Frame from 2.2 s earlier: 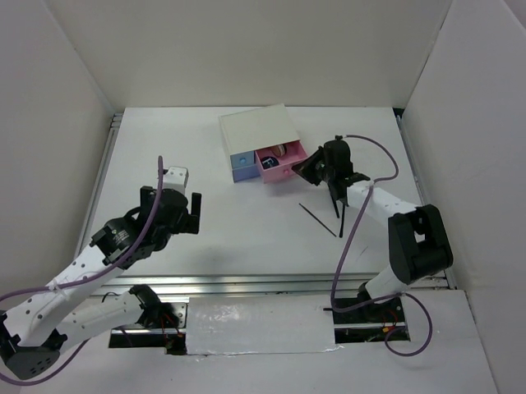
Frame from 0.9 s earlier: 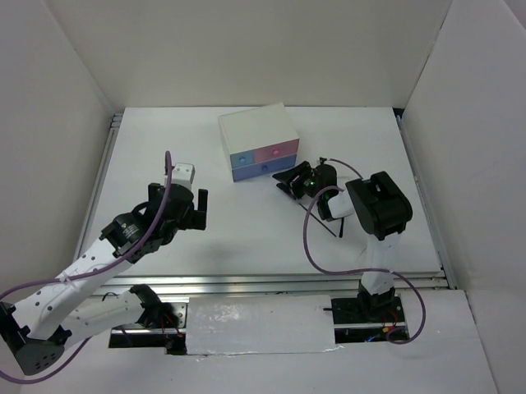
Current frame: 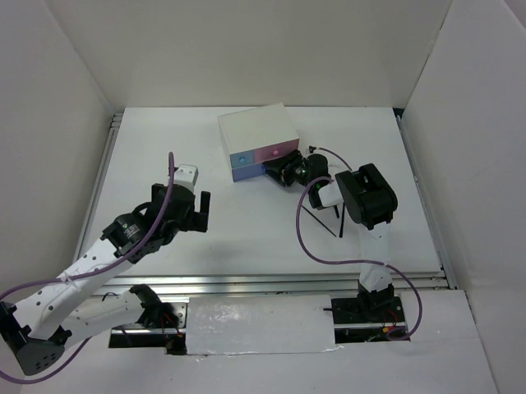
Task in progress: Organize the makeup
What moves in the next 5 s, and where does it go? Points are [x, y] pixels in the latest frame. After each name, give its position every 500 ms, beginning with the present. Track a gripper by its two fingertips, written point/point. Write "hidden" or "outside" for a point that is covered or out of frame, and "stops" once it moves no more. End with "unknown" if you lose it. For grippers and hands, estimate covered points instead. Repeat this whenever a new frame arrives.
wide blue drawer: [263, 168] [263, 168] [263, 168] [262, 167] [264, 169] [267, 175] [269, 179] stops
left gripper: [156, 185]/[206, 192] [157, 185]/[206, 193] [158, 185]/[207, 193] [160, 184]/[209, 193] [162, 184]/[211, 193] [163, 184]/[212, 193] [164, 184]/[212, 193] [177, 185]/[225, 194] [240, 183]/[274, 201] [324, 176]/[325, 211] [330, 178]/[318, 210]
right gripper: [263, 163]/[266, 172] [263, 168]/[266, 177] [262, 168]/[265, 176] [261, 166]/[263, 172] [263, 171]/[265, 176] [268, 183]/[270, 188] [270, 188]/[273, 195] [277, 180]/[285, 193] [313, 183]/[329, 201] [358, 203]/[372, 230] [355, 217]/[374, 247]

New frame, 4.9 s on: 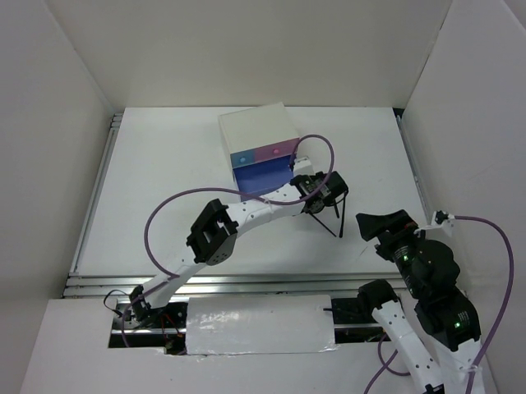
thin black liner brush: [317, 220] [317, 220] [317, 220] [317, 220] [309, 224] [299, 230] [287, 237] [281, 238] stops
left gripper: [330, 178]/[319, 210] [326, 186]/[308, 214] [321, 194]/[297, 219] [314, 206]/[304, 218] [308, 214]/[301, 220] [302, 221]/[296, 224] [295, 228]/[289, 230] [296, 232]/[287, 229] [302, 237]/[286, 226] stops
right gripper: [357, 216]/[376, 247] [351, 220]/[372, 251] [347, 224]/[371, 255] [348, 227]/[372, 258] stops

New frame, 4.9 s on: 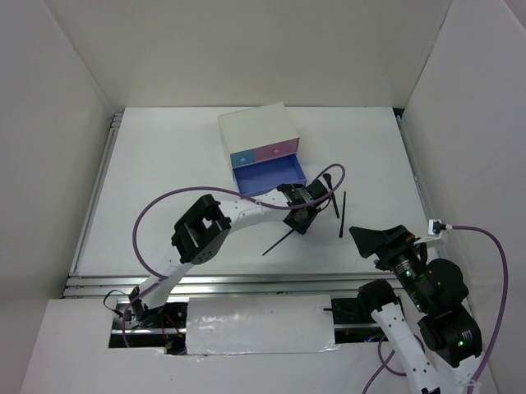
thin black liner brush: [281, 238] [279, 241] [282, 217] hidden hidden [256, 178] stops
black powder brush with a wide head: [331, 195] [331, 195] [331, 195] [331, 195] [331, 195] [331, 195] [331, 195] [331, 195] [331, 195] [321, 185] [309, 174]
left gripper: [302, 234]/[286, 222] [298, 234]/[286, 227] [301, 212]/[292, 207] [293, 183]/[287, 178] [281, 172]/[274, 167] [271, 169]/[258, 160] [153, 186]/[200, 185] [112, 201]/[165, 194] stops
right gripper: [349, 229]/[374, 262] [349, 229]/[374, 262] [352, 228]/[377, 262] [352, 225]/[376, 258] [344, 218]/[366, 247] [319, 200]/[340, 215] [315, 170]/[340, 177] [319, 183]/[342, 186] [325, 188]/[341, 190] [318, 178]/[331, 181] [310, 165]/[319, 169]

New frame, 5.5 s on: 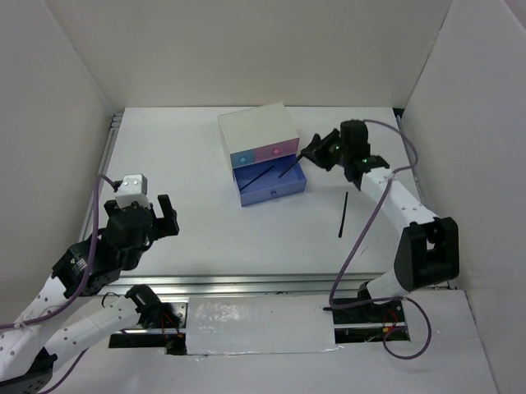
black powder brush with a wide head: [296, 162] [265, 164] [266, 174] [266, 179] stops
slim black eyeshadow brush: [344, 214] [344, 214] [344, 214] [344, 214] [344, 214] [344, 214] [343, 209] [343, 200] [291, 169] [264, 171] [263, 177]
right gripper: [302, 152]/[307, 158] [274, 155]/[281, 165] [286, 149]/[297, 166] [327, 167]/[340, 181] [330, 213]/[351, 224] [330, 226]/[344, 231] [334, 222]/[343, 225] [336, 216]/[341, 216] [284, 186]/[288, 188] [253, 172]/[257, 177] [252, 162]/[261, 180]

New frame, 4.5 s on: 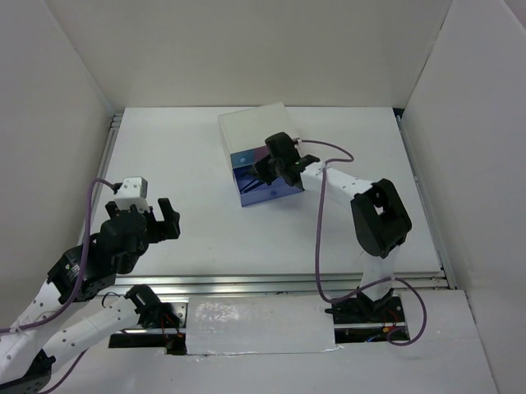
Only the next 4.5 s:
white drawer organizer box: [259, 140] [259, 140] [259, 140] [259, 140] [254, 133] stops
small pink drawer: [276, 150] [276, 150] [276, 150] [276, 150] [272, 143] stops
wide blue drawer: [270, 180] [270, 180] [270, 180] [270, 180] [266, 171] [261, 163] [260, 159] stops
left gripper: [110, 204]/[164, 199] [110, 204]/[164, 199] [113, 203]/[166, 199] [113, 203]/[167, 199] [123, 199]/[176, 196] [128, 197]/[179, 196] [131, 196]/[183, 196] [129, 193]/[182, 190] [103, 200]/[148, 188] [69, 215]/[102, 197]
right gripper: [251, 171]/[255, 176] [252, 161]/[261, 180] [276, 199]/[281, 207] [284, 194]/[288, 198] [276, 183]/[279, 187] [269, 169]/[272, 173] [268, 157]/[271, 161] [288, 154]/[299, 166] [337, 178]/[358, 205] [383, 215]/[408, 256]

